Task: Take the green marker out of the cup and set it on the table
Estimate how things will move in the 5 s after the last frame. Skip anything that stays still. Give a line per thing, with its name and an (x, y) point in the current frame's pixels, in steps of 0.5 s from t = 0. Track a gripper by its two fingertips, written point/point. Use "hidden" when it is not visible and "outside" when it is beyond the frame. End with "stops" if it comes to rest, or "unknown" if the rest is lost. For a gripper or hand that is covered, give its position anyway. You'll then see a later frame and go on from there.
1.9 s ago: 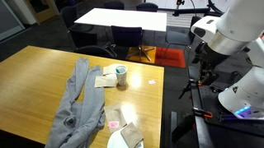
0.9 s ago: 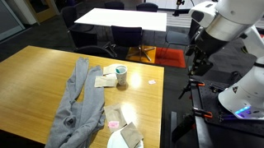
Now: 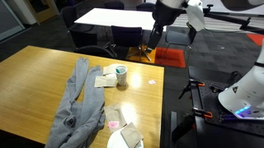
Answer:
gripper: (151, 38)/(148, 51) (136, 43)/(131, 54) (130, 48)/(125, 58) (129, 52)/(125, 62) (130, 54)/(127, 62) (130, 54)/(126, 63) (130, 58)/(126, 67) (127, 60)/(124, 68) (124, 62)/(122, 69) (123, 65)/(121, 70) (121, 66)/(119, 70)

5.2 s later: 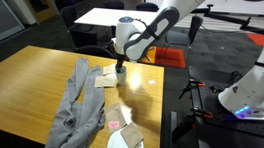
green marker: (120, 76) (120, 76) (120, 76) (120, 76) (120, 73) (120, 69) (120, 66) (120, 54) (126, 44) (139, 47) (143, 56)
gripper: (120, 67)/(119, 71) (119, 69)/(118, 71) (119, 70)/(118, 72) (119, 69)/(118, 72) (117, 71)/(117, 72) (118, 69)/(117, 70) (118, 62)/(117, 64) (118, 49)/(117, 50) (125, 37)/(124, 38) (137, 40)/(136, 41) (142, 51)/(141, 52)

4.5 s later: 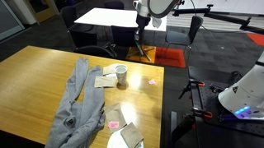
green marker: (139, 48) (143, 57) (147, 67) (149, 73) (149, 72) (149, 72) (149, 74) stops
gripper: (137, 40)/(137, 42) (142, 52)/(141, 53) (146, 64)/(146, 65) (145, 70)/(145, 72) (145, 70)/(144, 71) (145, 68)/(145, 69) (146, 68)/(145, 71) (146, 62)/(143, 70) (143, 55)/(140, 63) (141, 49)/(137, 57) (137, 43)/(132, 51)

